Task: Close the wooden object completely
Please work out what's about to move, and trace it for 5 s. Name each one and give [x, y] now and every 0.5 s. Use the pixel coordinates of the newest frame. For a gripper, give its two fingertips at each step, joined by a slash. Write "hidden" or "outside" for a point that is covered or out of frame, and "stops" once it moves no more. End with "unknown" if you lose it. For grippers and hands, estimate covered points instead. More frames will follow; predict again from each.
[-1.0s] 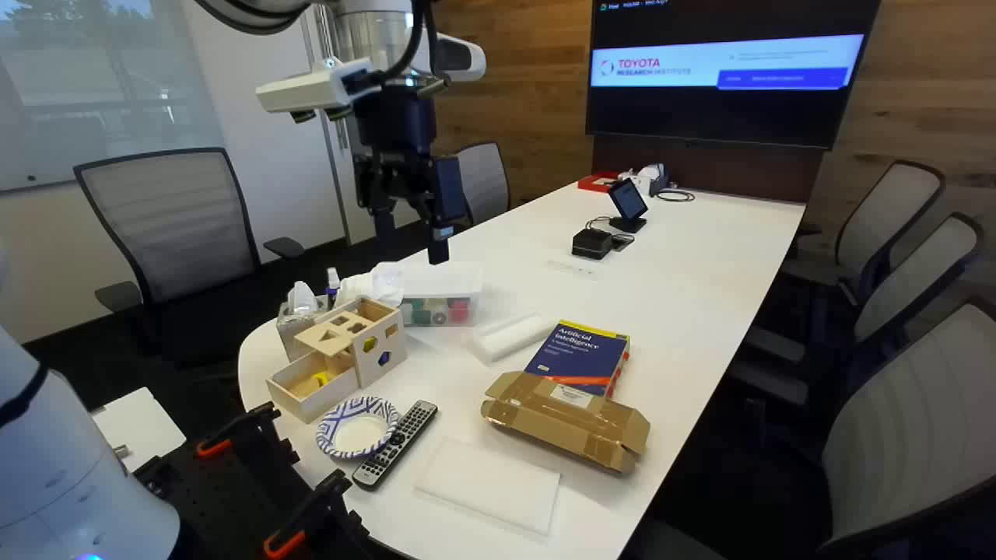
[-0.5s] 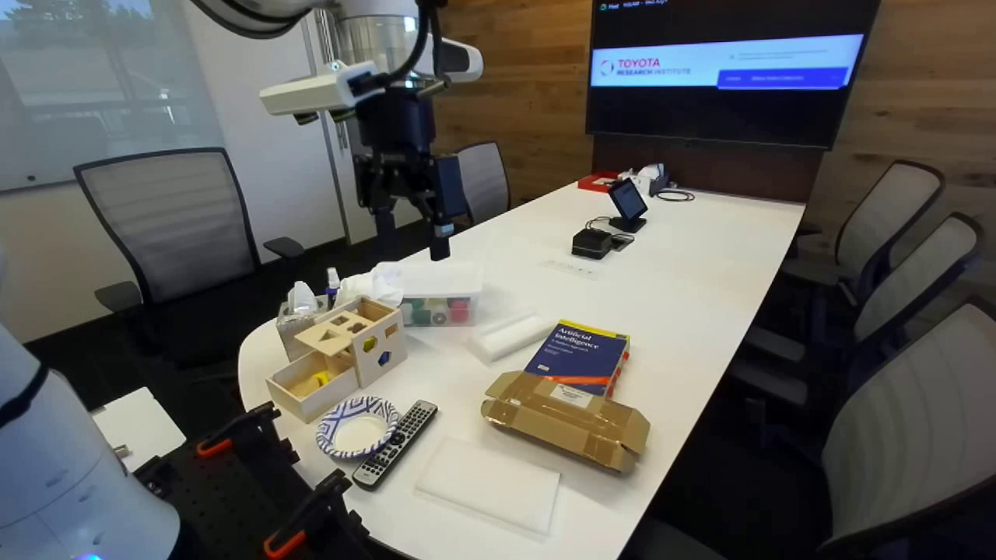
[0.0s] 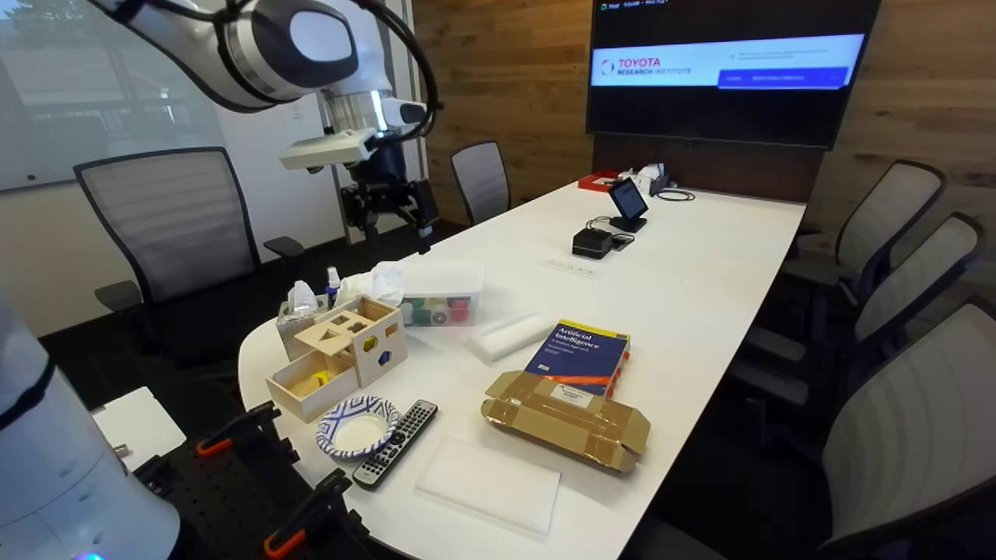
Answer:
gripper: [424, 252]/[379, 252] [382, 288]/[341, 287] [341, 329]/[307, 320] [311, 350]/[284, 335] [311, 363]/[287, 346] [322, 368]/[298, 352] [345, 353]/[319, 343] [359, 347]/[332, 339] [358, 345]/[330, 337] [381, 314]/[348, 311] [448, 265]/[407, 273]

